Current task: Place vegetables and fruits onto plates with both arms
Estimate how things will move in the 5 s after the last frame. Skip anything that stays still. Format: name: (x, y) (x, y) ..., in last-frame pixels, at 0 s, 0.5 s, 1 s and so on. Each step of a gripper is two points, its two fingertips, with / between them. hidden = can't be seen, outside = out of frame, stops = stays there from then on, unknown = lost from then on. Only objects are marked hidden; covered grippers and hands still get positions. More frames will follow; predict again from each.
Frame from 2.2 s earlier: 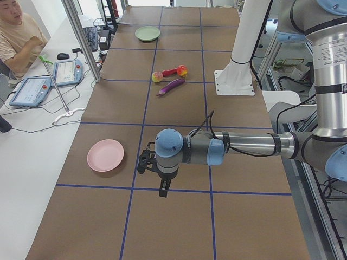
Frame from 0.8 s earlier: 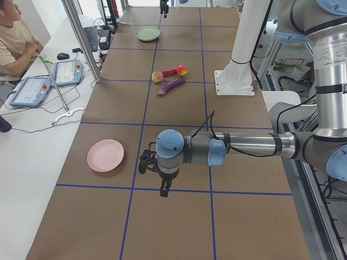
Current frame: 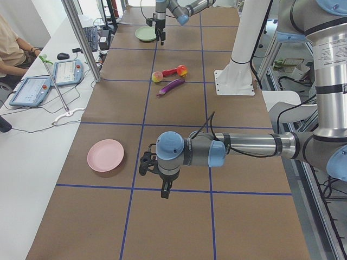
yellow-pink peach: (157, 77) (157, 77) (157, 77) (157, 77) (157, 77) (156, 76) (150, 68) (141, 50) (140, 31) (144, 28) (149, 26)
robot's right gripper: (162, 46)/(157, 42) (158, 61)/(155, 55) (157, 75)/(153, 68) (156, 79)/(153, 71) (158, 81)/(154, 72) (158, 81)/(155, 74) (153, 76)/(150, 70) (143, 55)/(138, 51) (144, 31)/(139, 28) (151, 25)/(145, 23) (152, 28)/(147, 25)

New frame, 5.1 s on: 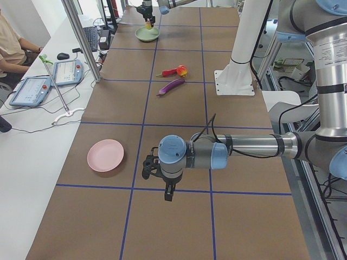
yellow-pink peach: (149, 25) (152, 28) (154, 31) stops
red-yellow pomegranate: (182, 70) (182, 70) (182, 70) (182, 70) (182, 70) (182, 70) (182, 70) (182, 70) (182, 70) (178, 68) (164, 55)
robot's right gripper: (152, 28)/(147, 25) (154, 32)/(148, 28) (151, 29)/(145, 25) (151, 32)/(147, 28) (158, 44)/(155, 39) (171, 61)/(168, 54) (180, 70)/(178, 62) (183, 74)/(180, 66) (183, 74)/(180, 66) (182, 73)/(179, 66) (165, 59)/(163, 53)

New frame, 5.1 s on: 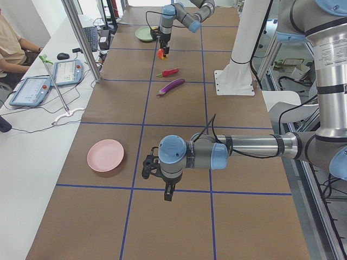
red-yellow pomegranate: (162, 54) (151, 43) (141, 32) (145, 33) (147, 34) stops
robot's left gripper: (169, 196)/(174, 176) (169, 196)/(174, 176) (169, 195)/(173, 175) (167, 193)/(172, 173) (147, 169)/(156, 152) (140, 144)/(147, 127) (148, 117)/(153, 103) (164, 98)/(162, 87) (173, 91)/(168, 83) (175, 88)/(170, 82) (173, 86)/(171, 84)
robot's right gripper: (163, 57)/(160, 51) (145, 46)/(142, 41) (142, 35)/(139, 30) (147, 35)/(143, 30) (146, 29)/(144, 24) (155, 14)/(154, 10) (170, 8)/(169, 4) stops

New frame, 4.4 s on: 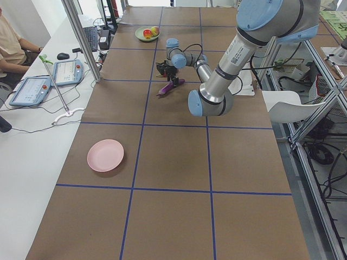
purple eggplant: (171, 86) (168, 84) (157, 85) (135, 98) (123, 121) (111, 143) (105, 152) stops
robot's left gripper: (174, 88)/(169, 82) (174, 87)/(172, 84) (163, 84)/(162, 81) (134, 103)/(136, 100) (108, 143)/(112, 139) (104, 159)/(110, 153) (105, 140)/(113, 129) (124, 109)/(127, 98) (154, 85)/(152, 75) (166, 75)/(164, 67) (170, 76)/(167, 71)

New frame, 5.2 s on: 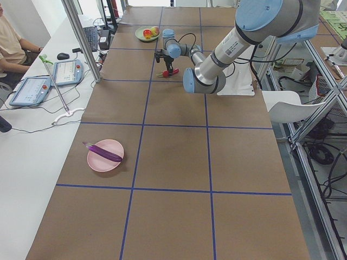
red chili pepper: (169, 73) (160, 69) (142, 84) (119, 108) (114, 124) (109, 139) (107, 146) stops
robot's left gripper: (170, 76)/(168, 73) (163, 72)/(162, 70) (141, 82)/(142, 79) (116, 111)/(118, 108) (100, 140)/(103, 137) (96, 150)/(104, 144) (102, 153)/(112, 142) (109, 161)/(117, 145) (121, 174)/(129, 156) (134, 179)/(141, 160) (146, 186)/(153, 167)

